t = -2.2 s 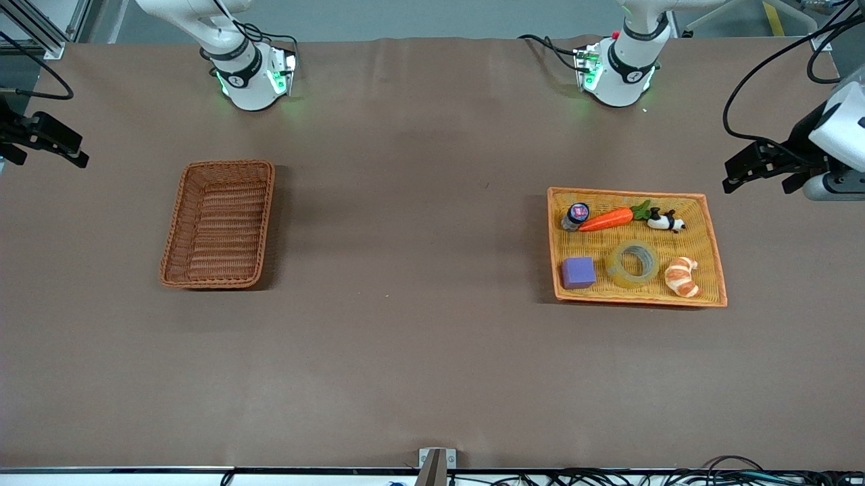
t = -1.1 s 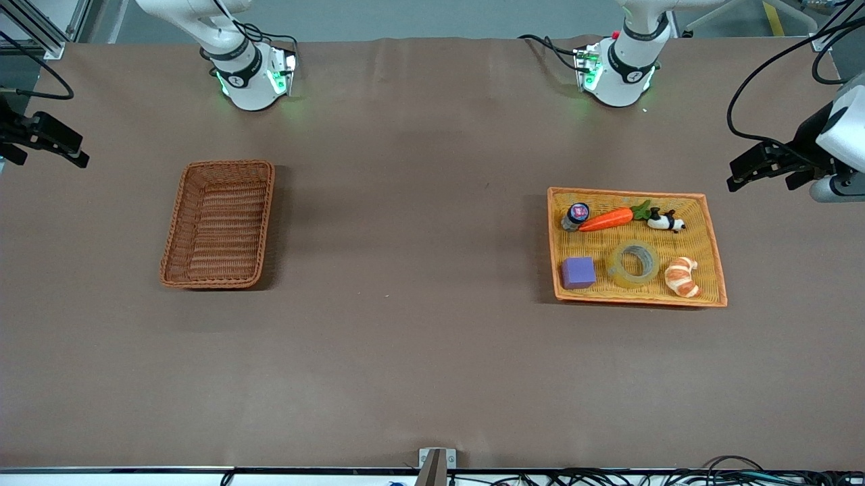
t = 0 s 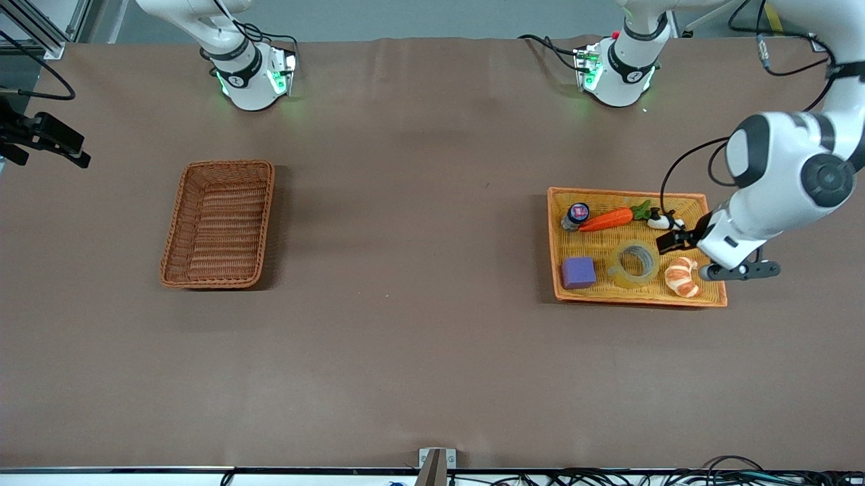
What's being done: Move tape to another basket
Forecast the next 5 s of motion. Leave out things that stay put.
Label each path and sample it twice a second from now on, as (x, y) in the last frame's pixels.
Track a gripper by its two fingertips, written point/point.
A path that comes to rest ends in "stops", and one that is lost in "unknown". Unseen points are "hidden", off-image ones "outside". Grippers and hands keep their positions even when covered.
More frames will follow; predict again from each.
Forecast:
yellowish tape roll: (631, 265) (631, 265) (631, 265) (639, 263) (602, 251) (527, 249) (441, 252) (397, 240) stops
robot's left gripper: (661, 252)/(701, 249) (636, 272)/(671, 268) (634, 270)/(655, 268) (651, 267)/(660, 266) (644, 246)/(654, 246) (541, 254)/(550, 255) (452, 258)/(461, 259) (409, 242)/(417, 244) (402, 240)/(419, 244) (426, 227)/(466, 233) (527, 248)/(574, 249)
robot's right gripper: (28, 160)/(85, 163) (29, 160)/(86, 163) (29, 160)/(86, 163) (29, 160)/(86, 163) (26, 160)/(84, 163) (24, 160)/(82, 163) (26, 165)/(83, 168) (59, 187)/(113, 189) (134, 222)/(183, 218) (238, 252)/(281, 246) (334, 249)/(371, 244)

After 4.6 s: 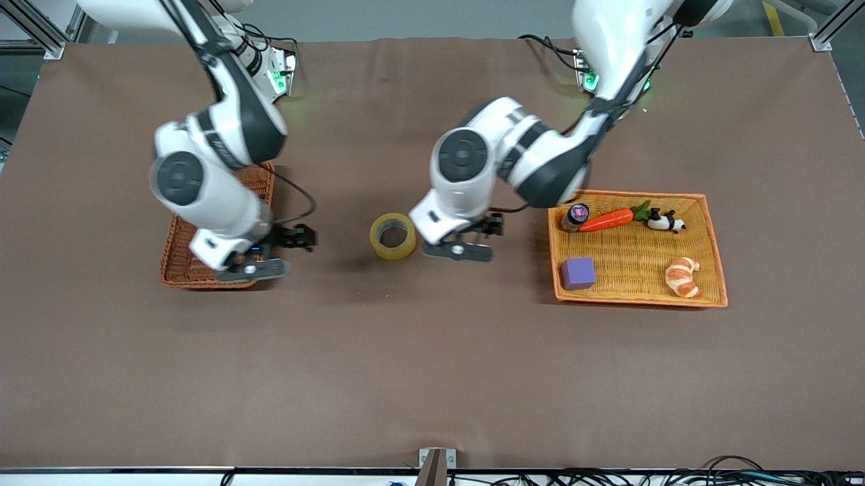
yellowish tape roll: (393, 236) (393, 236) (393, 236) (393, 236) (372, 248) (281, 245) (207, 229) (205, 226) (223, 229) stops
robot's left gripper: (442, 229)/(484, 234) (554, 250)/(602, 251) (614, 244)/(665, 242) (684, 238)/(736, 237) (754, 226)/(811, 227) (749, 212)/(804, 213) (742, 197)/(797, 198) (730, 193)/(784, 191) (719, 193)/(774, 192) stops
robot's right gripper: (266, 253)/(307, 248) (344, 245)/(381, 241) (362, 236)/(396, 233) (370, 239)/(390, 237) (361, 247)/(369, 248) (247, 250)/(257, 250) (165, 231)/(175, 230) (191, 225)/(199, 225) (195, 229)/(214, 227) (152, 242)/(193, 238) (86, 218)/(136, 215)

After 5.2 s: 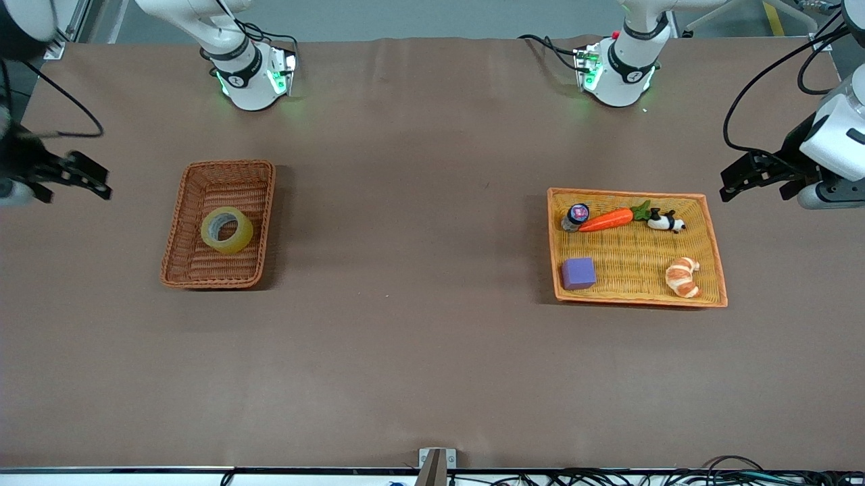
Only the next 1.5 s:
robot's right gripper: (53, 199)/(107, 196) outside/(56, 162) outside/(62, 172) (0, 173)/(63, 172)

